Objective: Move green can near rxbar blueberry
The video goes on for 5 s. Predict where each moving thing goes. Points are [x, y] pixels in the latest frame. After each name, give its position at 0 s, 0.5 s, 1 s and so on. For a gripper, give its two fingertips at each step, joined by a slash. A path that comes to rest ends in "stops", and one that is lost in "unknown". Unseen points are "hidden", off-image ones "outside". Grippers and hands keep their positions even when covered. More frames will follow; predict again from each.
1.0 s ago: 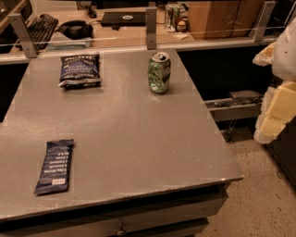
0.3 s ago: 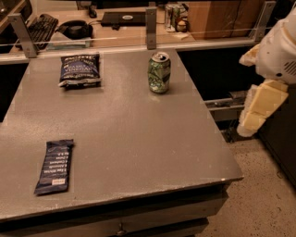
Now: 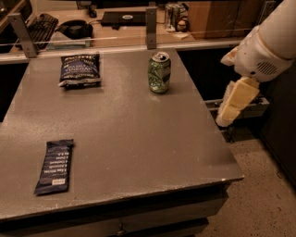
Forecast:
green soda can: [159, 73] [159, 73] [159, 73] [159, 73] [160, 71] [161, 69] [163, 66] [165, 61] [168, 55] [147, 60] [115, 69]
robot gripper: [221, 123]/[222, 61] [197, 110]/[203, 59] [177, 100]/[186, 56] [168, 97]/[180, 57] [162, 91]/[174, 58] [157, 83]/[168, 58] [153, 75]/[162, 59] [155, 69]/[164, 53] [158, 63]/[167, 48] [139, 69]/[147, 52] [106, 80]/[115, 61]

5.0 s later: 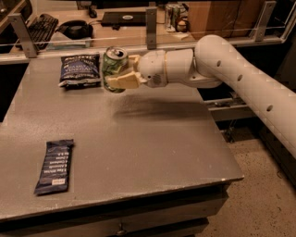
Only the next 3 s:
green soda can: [115, 69] [97, 87] [89, 104] [83, 110] [82, 117] stops
robot gripper: [106, 80]/[115, 61] [89, 99]/[97, 78] [81, 116]/[89, 94] [75, 124]/[83, 100] [75, 133]/[81, 100] [95, 137]/[103, 88] [127, 119]/[141, 71]

